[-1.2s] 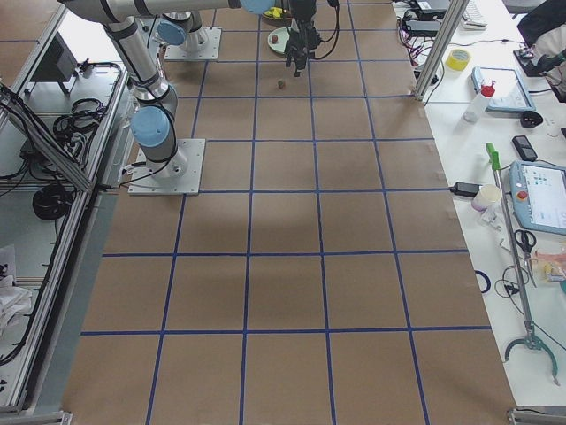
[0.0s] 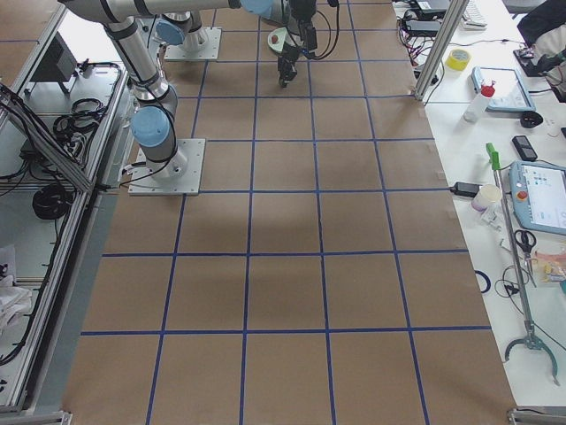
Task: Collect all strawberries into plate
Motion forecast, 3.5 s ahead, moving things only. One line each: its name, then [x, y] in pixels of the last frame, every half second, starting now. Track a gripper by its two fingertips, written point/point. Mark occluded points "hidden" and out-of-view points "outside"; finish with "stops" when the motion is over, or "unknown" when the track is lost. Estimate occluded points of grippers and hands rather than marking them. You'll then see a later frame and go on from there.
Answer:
small red strawberry: [281, 84] [298, 62] [299, 51] [297, 43] [296, 36] stops
robot's left gripper: [279, 83]/[282, 87] [295, 60]/[297, 65] [299, 37]/[301, 41] [293, 37]/[295, 42] [300, 25]/[305, 36] [310, 8]/[315, 18] outside outside

